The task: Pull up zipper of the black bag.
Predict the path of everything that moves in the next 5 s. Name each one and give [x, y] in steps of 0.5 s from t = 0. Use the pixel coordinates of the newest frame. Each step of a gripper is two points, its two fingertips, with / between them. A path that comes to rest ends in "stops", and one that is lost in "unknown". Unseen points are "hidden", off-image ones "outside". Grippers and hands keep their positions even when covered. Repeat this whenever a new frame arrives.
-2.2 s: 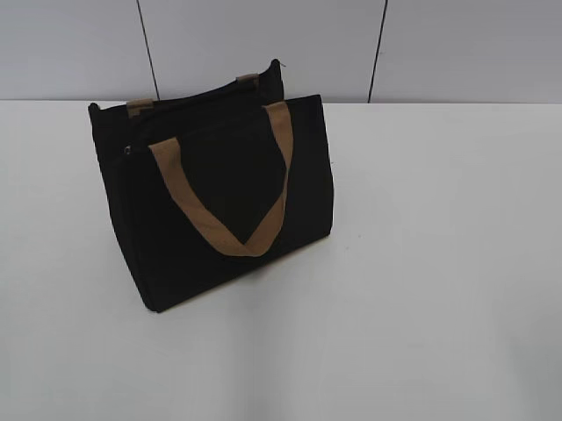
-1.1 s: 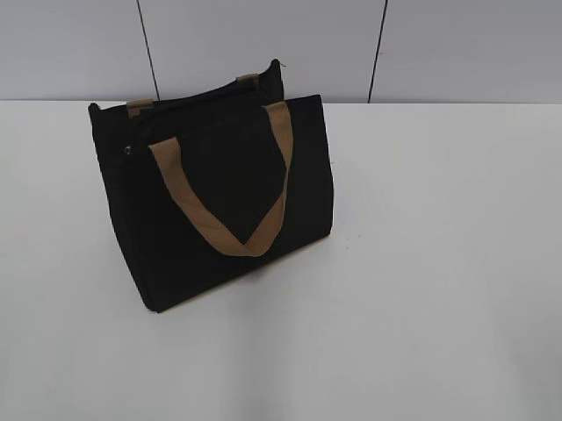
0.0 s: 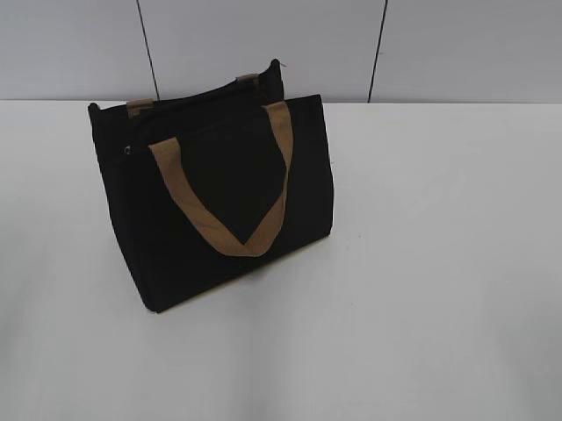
metal zipper pull: [128, 150] [128, 150] [128, 150] [128, 150] [128, 150] [129, 151] [125, 148] [103, 130] [126, 128] stops
robot's left gripper: outside outside [32, 158]/[63, 177] [92, 190]/[114, 212] [131, 215]/[144, 244] [134, 202]/[145, 225] [135, 213]/[135, 215] [101, 160]/[103, 162] [79, 127]/[80, 129] [67, 108]/[69, 110] [63, 103]/[64, 105]
robot's right gripper: outside outside outside outside outside outside outside outside outside [325, 25]/[350, 14] [136, 96]/[161, 83]

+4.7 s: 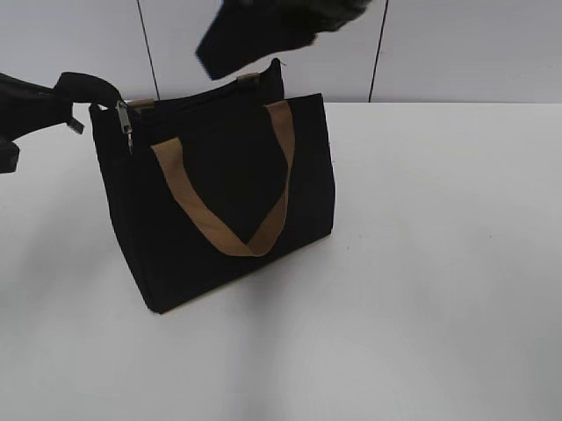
metal zipper pull: [126, 127] [127, 129] [127, 129] [127, 130] [126, 131] [126, 131] [127, 129] [129, 127] [134, 124] [169, 111] [204, 98]
robot's left gripper: [65, 106]/[66, 108] [60, 103]/[62, 105] [54, 102]/[56, 104] [67, 104]/[69, 106] [67, 104]/[69, 106] [67, 93]/[69, 95] [70, 87]/[72, 89] [71, 87]/[72, 89] [60, 103]/[61, 105] [52, 142]/[54, 144] [32, 169]/[33, 171]
robot's right gripper: [218, 60]/[245, 47] [127, 126]/[151, 113] [118, 125]/[143, 114] [123, 144]/[147, 134] [119, 152]/[153, 138] [115, 138]/[150, 124] [121, 137]/[151, 124] [127, 145]/[147, 138] [143, 142]/[163, 133] [160, 133]/[178, 124] [187, 108]/[204, 101]

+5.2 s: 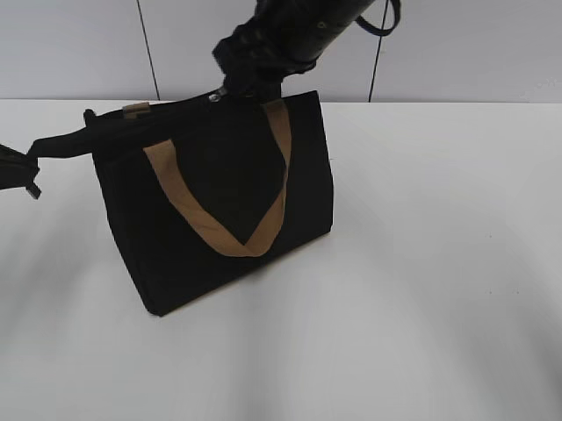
metal zipper pull: [220, 92] [277, 87] [267, 95] stops
robot's left gripper: [30, 169]/[31, 171] [33, 167]/[34, 169] [29, 145]/[59, 169] outside/[36, 116] outside outside outside outside stops
robot's right gripper: [239, 89]/[255, 83] [303, 80]/[319, 76] [297, 69]/[328, 59] [362, 49]/[393, 28] [505, 3]/outside outside outside outside stops

